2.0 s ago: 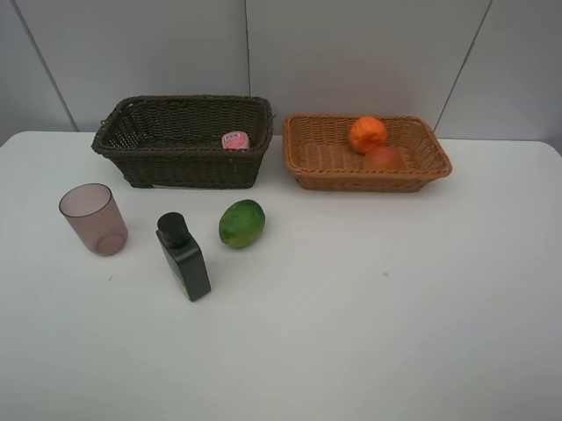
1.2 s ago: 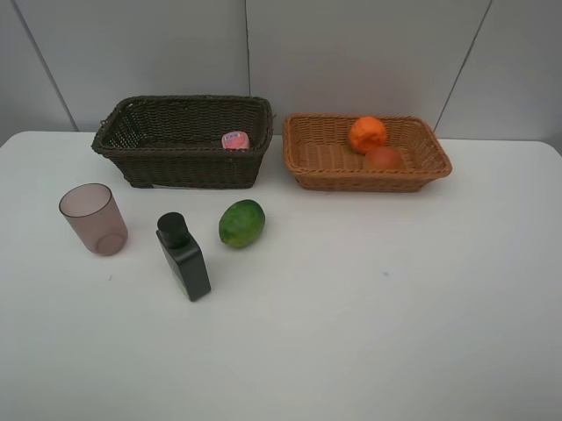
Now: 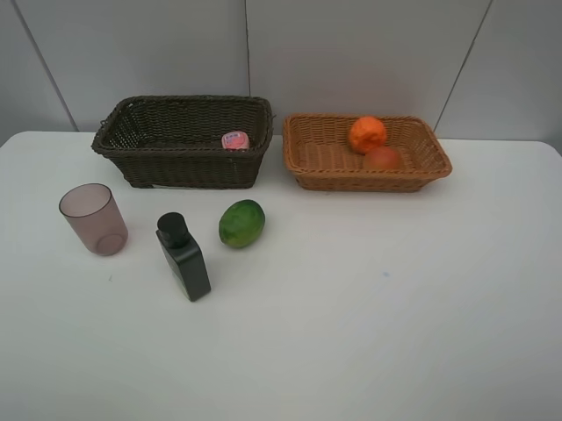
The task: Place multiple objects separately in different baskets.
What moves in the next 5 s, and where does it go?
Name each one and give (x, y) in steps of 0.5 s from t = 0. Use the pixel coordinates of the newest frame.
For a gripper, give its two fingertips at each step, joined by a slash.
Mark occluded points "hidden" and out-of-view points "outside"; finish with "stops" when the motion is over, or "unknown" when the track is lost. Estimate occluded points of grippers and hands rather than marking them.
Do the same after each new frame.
black robot gripper: outside outside outside outside (14, 205)/(66, 216) (81, 185)/(145, 198) (114, 199)/(186, 197) (120, 234)/(195, 216) (135, 239)/(206, 218) (140, 238)/(210, 217) (137, 256)/(205, 233)

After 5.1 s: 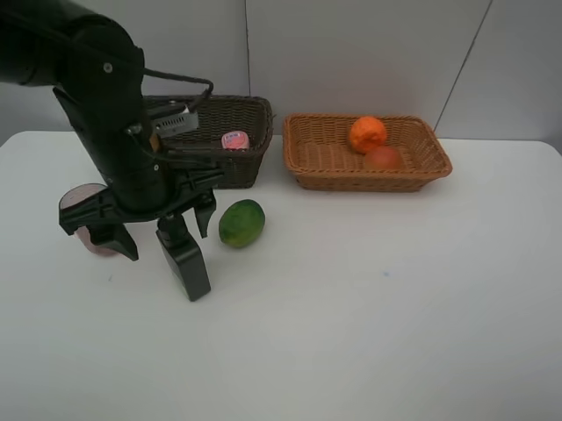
black bottle: (184, 257) (184, 257) (184, 257) (184, 257) (185, 258) (185, 258) (184, 250) (190, 152) (145, 74) (145, 83) (153, 109)
black robot gripper: (136, 260)/(205, 237) (148, 268)/(212, 242) (151, 270)/(212, 246) (159, 267)/(207, 247) (168, 264)/(203, 249) (169, 264)/(202, 249) (166, 256)/(201, 243) (170, 153)/(210, 144) (124, 72)/(162, 67) (126, 81)/(161, 77) (137, 107)/(168, 104)

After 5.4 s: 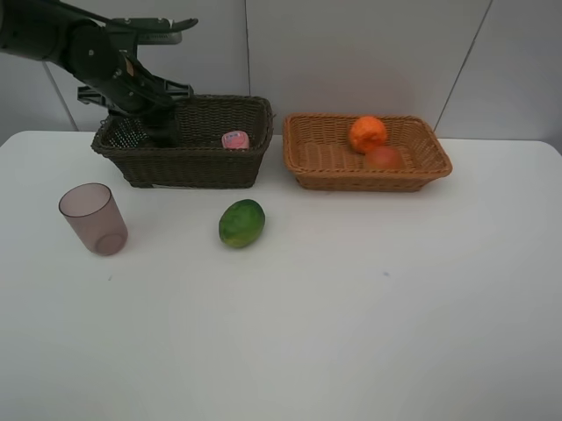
black bottle: (159, 128) (180, 142) (192, 147) stops
black robot gripper: (145, 126)/(173, 124) (121, 106)/(170, 104) (103, 105)/(165, 111) (62, 118)/(133, 131) (28, 157)/(94, 174) (10, 208)/(60, 230) (31, 193)/(69, 208) (84, 209)/(115, 222) (99, 219)/(129, 232) (106, 240)/(132, 250) (110, 236)/(127, 244)

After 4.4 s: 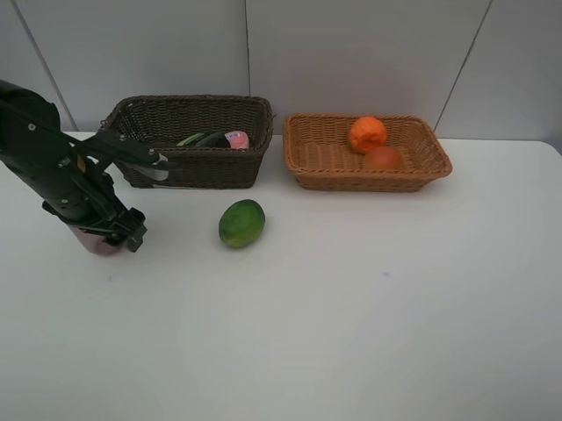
translucent pink cup: (94, 219) (95, 221) (97, 222) (96, 222) (89, 173) (98, 129) (128, 100) (145, 119) (150, 128) stops
black robot gripper: (105, 240)/(133, 252) (109, 237)/(128, 245) (112, 233)/(124, 239) (112, 233)/(124, 239) (113, 182)/(125, 186) (124, 136)/(135, 139) (146, 105)/(156, 107) (159, 124)/(169, 125) (159, 122)/(177, 125) (159, 123)/(197, 130) (187, 151)/(241, 164)

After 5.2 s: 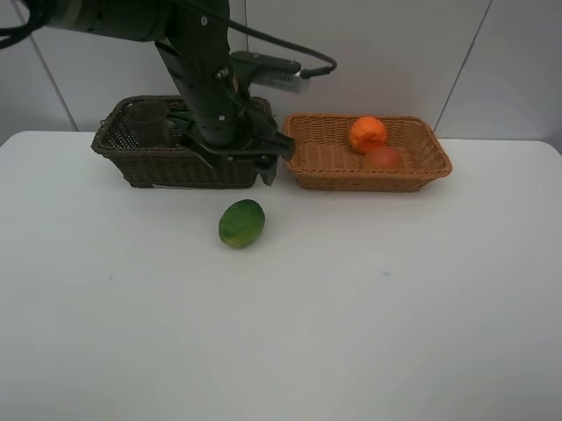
green mango: (241, 224) (241, 224) (241, 224) (241, 224) (241, 224) (241, 224) (242, 217) (254, 185) (294, 141) (334, 124) (330, 136)
black robot gripper: (213, 168)/(269, 185) (221, 187)/(277, 203) (221, 197)/(274, 215) (218, 209)/(268, 231) (218, 217)/(265, 240) (220, 218)/(262, 239) (221, 211)/(263, 231) (232, 179)/(277, 198) (272, 135)/(319, 150) (315, 120)/(353, 133) (313, 133)/(347, 148)

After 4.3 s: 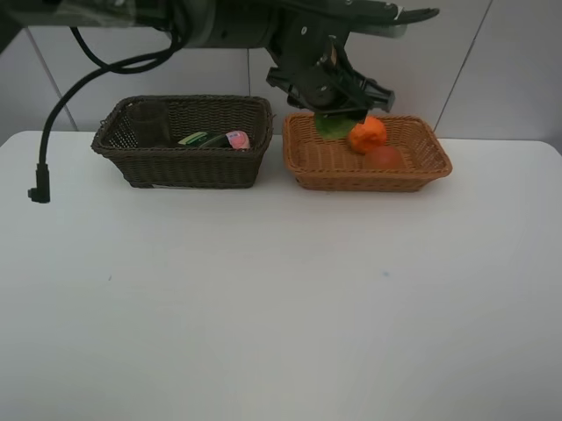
green mango: (335, 120) (331, 132) (327, 143) (324, 152) stops
black robot gripper: (315, 115)/(356, 128) (314, 129)/(349, 143) (312, 142)/(342, 157) (308, 149)/(340, 167) (290, 127)/(332, 139) (266, 127)/(316, 143) (203, 142)/(258, 159) (65, 143)/(123, 157) outside outside outside

